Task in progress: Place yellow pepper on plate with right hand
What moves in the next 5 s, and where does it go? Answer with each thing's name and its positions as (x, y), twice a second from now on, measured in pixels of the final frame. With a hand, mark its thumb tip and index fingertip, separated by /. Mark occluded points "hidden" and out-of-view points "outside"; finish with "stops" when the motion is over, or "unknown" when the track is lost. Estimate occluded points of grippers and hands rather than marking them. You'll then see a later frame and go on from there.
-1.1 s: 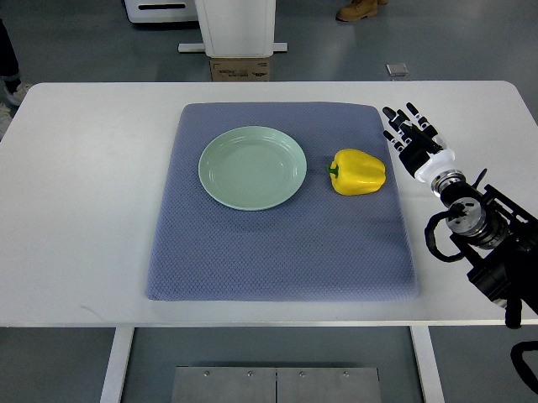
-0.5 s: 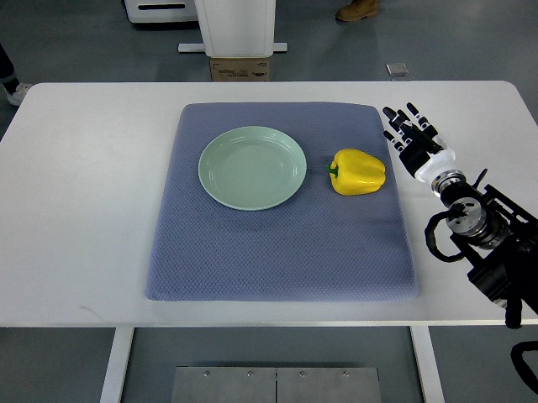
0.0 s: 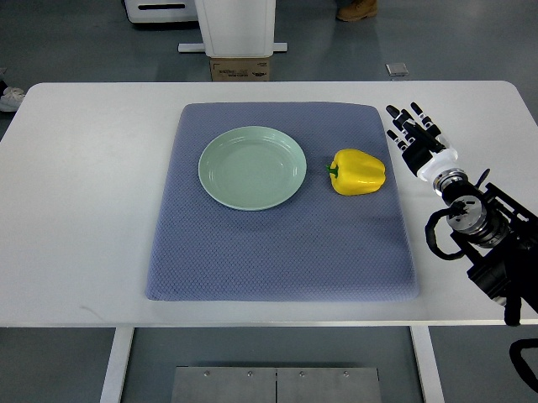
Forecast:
yellow bell pepper: (357, 172) (357, 172) (357, 172) (357, 172) (357, 172) (354, 171) (347, 167) (340, 164) (312, 162) (275, 157) (264, 164)
right robot hand: (388, 107)/(413, 104) (390, 102)/(414, 96) (380, 95)/(401, 73) (384, 133)/(399, 84) (378, 179)/(379, 114) (361, 190)/(357, 127) (349, 187)/(347, 129) (337, 185)/(336, 131) (306, 185)/(305, 132) (268, 180)/(268, 127) (262, 185)/(255, 127)

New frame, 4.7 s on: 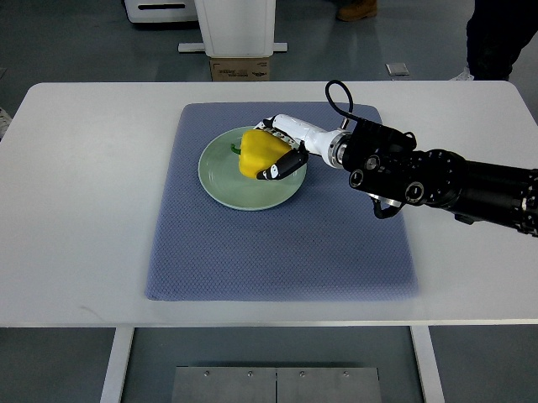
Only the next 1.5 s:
yellow bell pepper: (265, 154) (263, 170) stops
right robot hand: (258, 176)/(259, 124) (265, 190)/(253, 129) (272, 142)/(281, 86) (280, 95)/(309, 43)

